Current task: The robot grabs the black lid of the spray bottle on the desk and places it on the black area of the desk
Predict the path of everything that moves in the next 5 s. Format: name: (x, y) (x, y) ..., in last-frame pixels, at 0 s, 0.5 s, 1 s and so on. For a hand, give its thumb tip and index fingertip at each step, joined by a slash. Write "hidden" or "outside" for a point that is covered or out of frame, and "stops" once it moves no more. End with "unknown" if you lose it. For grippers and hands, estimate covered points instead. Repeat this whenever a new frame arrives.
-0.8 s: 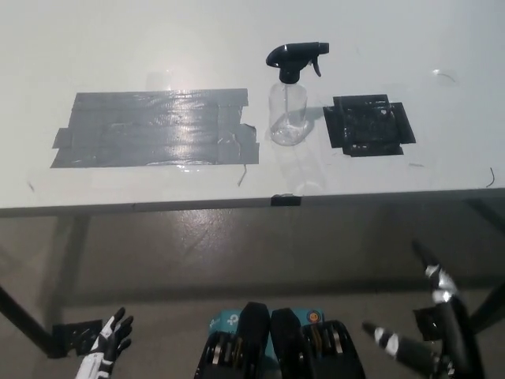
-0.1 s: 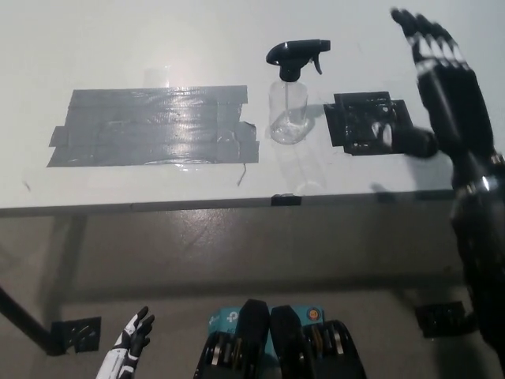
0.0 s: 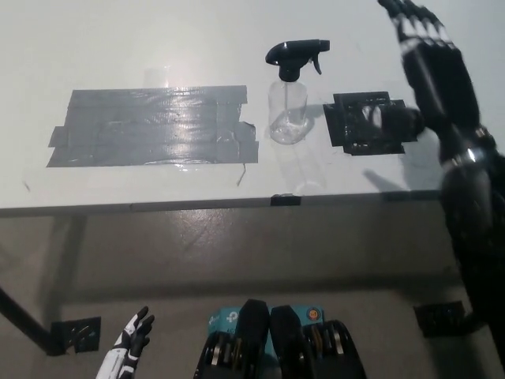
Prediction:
left robot hand: (134, 357)/(147, 308) (142, 347)/(149, 309) (150, 340)/(151, 310) (153, 336)/(152, 306) (155, 335)/(154, 304) (156, 333)/(155, 302) (156, 329)/(154, 298) (155, 326)/(154, 295) (157, 322)/(155, 291) (158, 322)/(155, 291) (163, 318)/(161, 287)
right robot hand: (363, 111)/(379, 0) (344, 92)/(356, 0) (324, 78)/(328, 0) (312, 79)/(312, 0) (316, 85)/(309, 0) (316, 88)/(307, 0) (307, 91)/(300, 4) (311, 88)/(304, 1) (309, 88)/(302, 3) (309, 73)/(305, 39) (305, 71)/(302, 36)

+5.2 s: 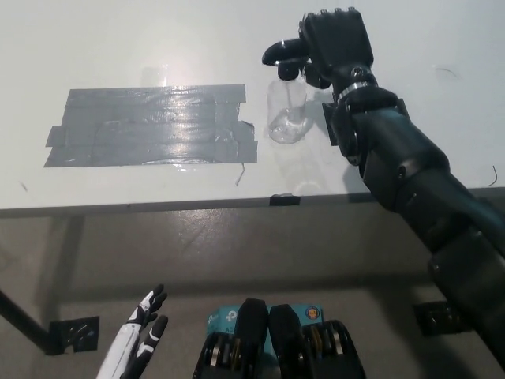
black spray lid with dip tube: (290, 61) (284, 10) hidden (378, 6) (380, 25) (364, 94) stops
left robot hand: (165, 317)/(163, 285) (167, 317)/(164, 286) (167, 320)/(164, 288) (167, 321)/(163, 290) (166, 322)/(163, 290) (166, 318)/(162, 286) (167, 304)/(162, 271) (167, 277)/(162, 243) (167, 278)/(162, 244) (162, 270)/(158, 238) (155, 261)/(153, 230)
right robot hand: (304, 69)/(301, 36) (301, 14)/(298, 0) (341, 0)/(336, 0) (380, 0)/(377, 0) (385, 21)/(385, 9) (372, 87)/(384, 44) (383, 84)/(401, 35) (372, 58)/(399, 3) (361, 157)/(386, 70) (359, 253)/(389, 169) (353, 274)/(392, 189)

